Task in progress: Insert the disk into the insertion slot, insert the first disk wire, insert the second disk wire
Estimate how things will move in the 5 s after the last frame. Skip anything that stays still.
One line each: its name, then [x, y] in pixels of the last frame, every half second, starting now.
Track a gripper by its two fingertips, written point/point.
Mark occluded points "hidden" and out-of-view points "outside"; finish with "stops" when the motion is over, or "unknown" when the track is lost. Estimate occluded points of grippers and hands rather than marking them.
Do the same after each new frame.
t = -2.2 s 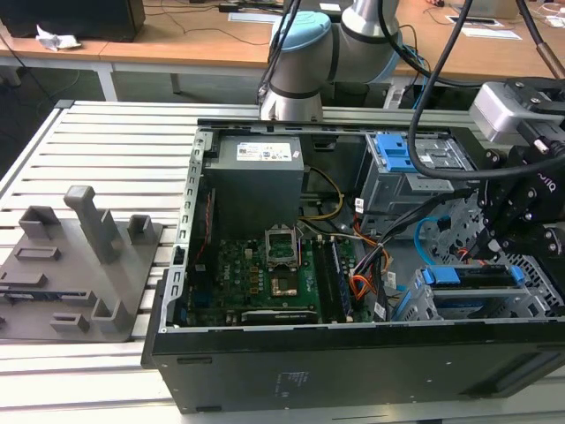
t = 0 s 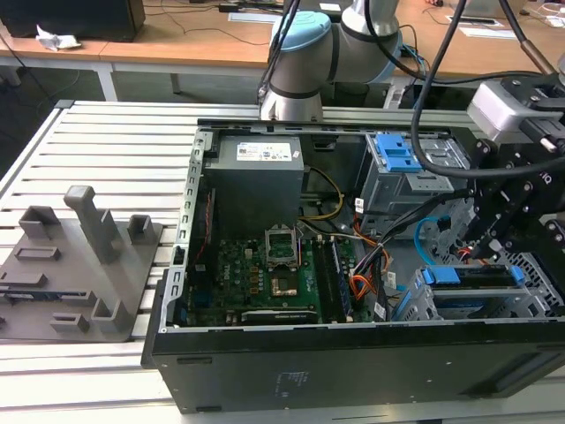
gripper: [471, 238]/[481, 253] [468, 230]/[479, 244] [458, 209]/[468, 222] [452, 208]/[461, 221] [446, 210]/[457, 223] [443, 212]/[454, 225] [441, 214]/[453, 227] [434, 216]/[445, 229] [438, 221]/[442, 225] [438, 221]/[442, 225] [441, 227]/[445, 232]

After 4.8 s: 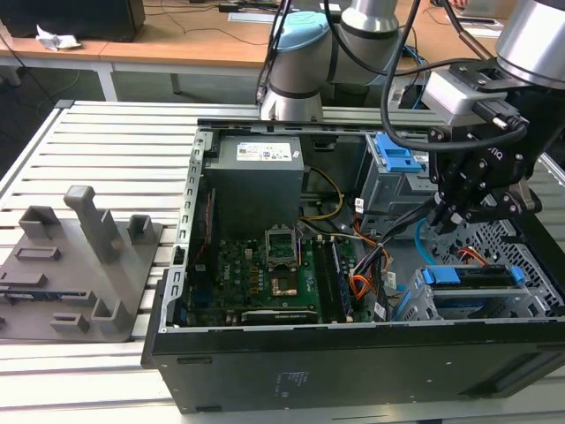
blue SATA cable: [425, 238] [426, 242] [428, 246] [430, 248] [433, 249] [436, 249] [439, 249] [439, 249] [440, 249] stops
gripper: [440, 225]/[444, 229] [444, 233]/[448, 237] [449, 242]/[452, 247] [454, 253]/[458, 258] [456, 255]/[460, 260] [462, 256]/[466, 261] [467, 259]/[471, 264] stops

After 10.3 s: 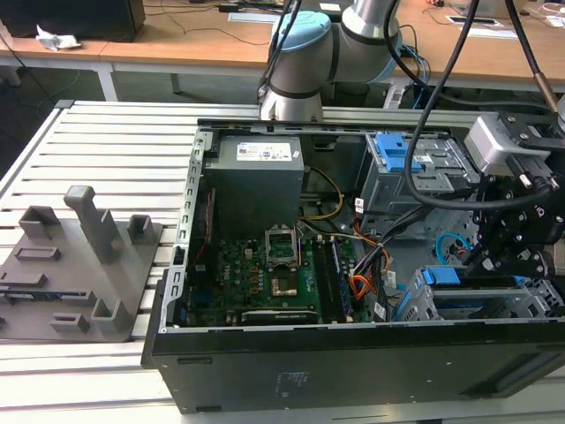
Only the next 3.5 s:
gripper: [474, 264]/[476, 270] [474, 265]/[476, 270] [475, 259]/[479, 270] [489, 241]/[494, 252] [489, 241]/[495, 252] [492, 246]/[492, 246] [492, 246]/[492, 246] [486, 246]/[487, 246]

